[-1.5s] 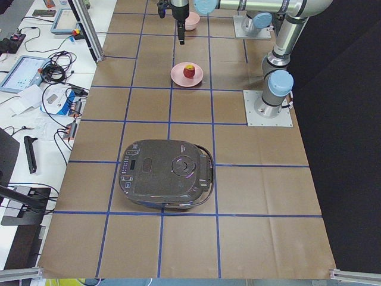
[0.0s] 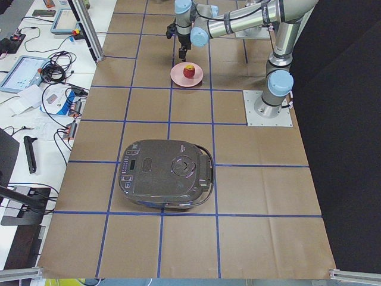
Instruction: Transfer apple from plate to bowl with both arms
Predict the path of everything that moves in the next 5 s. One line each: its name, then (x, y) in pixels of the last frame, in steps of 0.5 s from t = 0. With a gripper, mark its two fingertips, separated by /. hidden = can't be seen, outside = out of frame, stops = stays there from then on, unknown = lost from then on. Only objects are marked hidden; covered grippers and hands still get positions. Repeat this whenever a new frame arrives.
red and yellow apple: (189, 71) (189, 71) (189, 71) (189, 67) (187, 56) (185, 44) (186, 39) (187, 36) (186, 37) stops
pink bowl: (190, 21) (190, 21) (188, 20) (184, 21) (184, 29) (185, 38) stops
left gripper: (183, 61)/(185, 57) (185, 68)/(188, 64) (186, 73)/(191, 68) (186, 69)/(191, 65) (184, 59)/(188, 54) (182, 48)/(186, 43) (186, 42)/(187, 37) (189, 38)/(187, 34) (188, 39)/(187, 35) (187, 40)/(186, 36) (184, 35)/(184, 30)
right gripper: outside outside (188, 16)/(188, 12) (185, 16)/(184, 14) (185, 24)/(185, 22) (185, 32)/(185, 29) (185, 27)/(185, 24) (185, 23)/(185, 20) outside outside outside

